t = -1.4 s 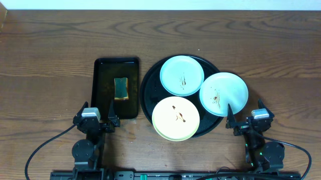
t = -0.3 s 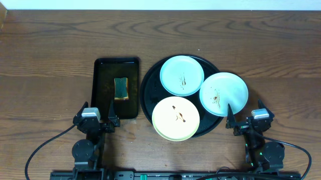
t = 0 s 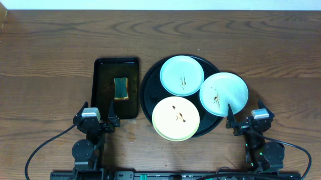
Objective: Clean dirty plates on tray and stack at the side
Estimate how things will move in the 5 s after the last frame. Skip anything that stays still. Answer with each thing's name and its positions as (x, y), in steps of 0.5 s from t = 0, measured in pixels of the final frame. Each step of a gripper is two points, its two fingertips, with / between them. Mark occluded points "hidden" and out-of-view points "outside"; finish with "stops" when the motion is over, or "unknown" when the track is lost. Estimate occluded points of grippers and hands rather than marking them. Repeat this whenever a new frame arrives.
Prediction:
robot's left gripper: (88, 103)/(112, 102) (88, 103)/(112, 102) (89, 103)/(113, 102) (92, 107)/(114, 105) (93, 101)/(116, 98) (96, 105)/(119, 102) (96, 103)/(118, 99) (98, 79)/(116, 75) (109, 83)/(124, 81) (114, 87)/(126, 86) (113, 90)/(124, 89)
robot's right gripper: (229, 105)/(256, 100) (229, 105)/(257, 101) (229, 104)/(257, 101) (230, 106)/(256, 104) (231, 95)/(257, 95) (228, 96)/(255, 95) (225, 89)/(250, 89) (237, 87)/(263, 92) stops

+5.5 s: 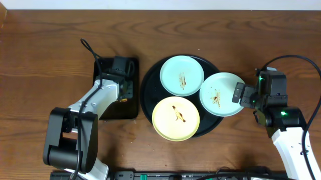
green and orange sponge: (122, 91) (122, 91) hidden hidden hidden hidden hidden (116, 65) (116, 64) (115, 62) (116, 66)
pale green plate: (224, 94) (224, 94) (224, 94) (224, 94) (224, 94) (224, 94) (223, 94) (223, 94) (220, 94) (217, 93) (216, 93)
light blue plate: (182, 75) (182, 75) (182, 75) (182, 75) (182, 75) (182, 75) (182, 75) (182, 75) (178, 76) (174, 78) (174, 78)
robot's left gripper: (114, 91)/(125, 91) (115, 92)/(123, 92) (120, 88)/(121, 88) (118, 79)/(119, 79) (122, 88)/(123, 88) (122, 86)/(123, 86) (118, 73)/(119, 73) (114, 69)/(115, 69) (114, 69)/(115, 69) (113, 67)/(114, 66) (113, 69)/(114, 69)
robot's right gripper: (237, 88)/(264, 93) (237, 88)/(264, 94) (237, 88)/(264, 94) (237, 89)/(264, 94) (237, 89)/(264, 94) (237, 89)/(264, 94) (237, 91)/(259, 96) (235, 91)/(246, 94) (237, 94)/(240, 94) stops

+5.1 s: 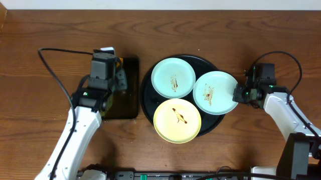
green and orange sponge: (116, 67) (124, 78) (135, 73) (167, 83) (199, 94) (215, 97) (208, 89) hidden hidden hidden (118, 66)
pale green plate: (216, 93) (216, 93) (216, 93) (216, 93) (216, 93) (216, 93) (216, 93) (216, 94) (218, 92) (221, 87) (224, 82)
robot's left gripper: (114, 72)/(115, 72) (122, 81)/(123, 81) (134, 75)/(134, 74) (179, 72)/(180, 72) (215, 91)/(215, 91) (214, 100)/(214, 101) (203, 88)/(203, 88) (194, 80)/(195, 80) (152, 70)/(153, 70) (120, 62)/(121, 62) (114, 63)/(115, 63)
robot's right gripper: (238, 95)/(238, 95) (238, 95)/(238, 95) (238, 95)/(238, 95) (238, 95)/(238, 95) (238, 96)/(238, 96) (238, 96)/(238, 96) (238, 97)/(238, 97) (238, 97)/(240, 97) (239, 97)/(239, 97) (244, 91)/(244, 91) (249, 78)/(249, 78)

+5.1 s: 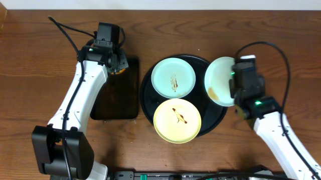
green and orange sponge: (118, 66) (118, 66) (118, 67) (118, 67) (118, 67) (119, 67) (137, 68) (158, 71) (170, 78) (174, 83) (174, 85)
pale green plate: (225, 82) (219, 75) (227, 73) (243, 73) (262, 81) (266, 85) stops
robot's left gripper: (114, 63)/(115, 63) (114, 63)/(115, 63) (114, 63)/(115, 63) (114, 64)/(115, 63) (114, 64)/(115, 64) (115, 65)/(116, 64) (136, 65)/(137, 65) (156, 70)/(157, 70) (172, 81)/(173, 81) (172, 82)/(173, 82) (173, 85)/(174, 86)
robot's right gripper: (248, 78)/(248, 78) (231, 68)/(231, 68) (235, 69)/(235, 69) (269, 74)/(269, 74) (298, 93)/(298, 93) (283, 81)/(290, 85) (209, 76)/(216, 76) (196, 83)/(201, 84) (193, 83)/(198, 84) (190, 79)/(195, 80) (188, 88)/(189, 88)

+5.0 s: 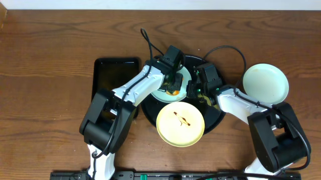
green and orange sponge: (174, 85) (179, 91) (177, 90) (168, 84) (148, 76) (127, 71) (119, 71) stops
light blue plate: (170, 82) (169, 89) (169, 89) (169, 88) (173, 85) (188, 75) (199, 67) (200, 69) (225, 63) (263, 74) (265, 82)
yellow plate: (181, 124) (187, 129) stops
robot's left gripper: (173, 85)/(174, 86) (179, 91)/(180, 91) (178, 93)/(178, 93) (158, 82)/(159, 82) (148, 73)/(149, 73) (121, 69)/(122, 69) (114, 69)/(115, 68) stops
robot's right gripper: (188, 88)/(189, 88) (189, 87)/(189, 87) (189, 87)/(189, 87) (189, 88)/(189, 88) (194, 85)/(194, 85) (208, 69)/(208, 69) (218, 57)/(218, 57) (213, 57)/(213, 57) (245, 58)/(245, 58) (292, 78)/(292, 78) (292, 80)/(298, 85)

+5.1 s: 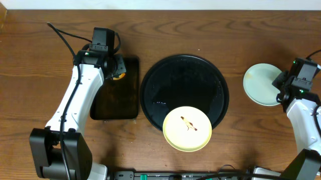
green and orange sponge: (119, 71) (119, 71) (119, 71) (119, 71) (120, 70) (132, 74) (157, 84) (183, 95) (195, 100) (189, 98) (184, 96)
yellow plate: (187, 129) (187, 129) (187, 129) (186, 127) (186, 116) (186, 102) stops
robot's left gripper: (114, 69)/(115, 68) (114, 69)/(115, 69) (114, 69)/(115, 69) (114, 69)/(115, 69) (114, 69)/(115, 69) (131, 71)/(132, 71) (170, 87)/(171, 88) (192, 98)/(193, 99) (198, 105)/(199, 105) (193, 103)/(194, 103) (177, 92)/(177, 92)
robot's right gripper: (286, 78)/(294, 83) (226, 96)/(235, 98) (207, 118)/(215, 118) (208, 127)/(211, 127) (208, 115)/(208, 115) (209, 102)/(209, 102) stops

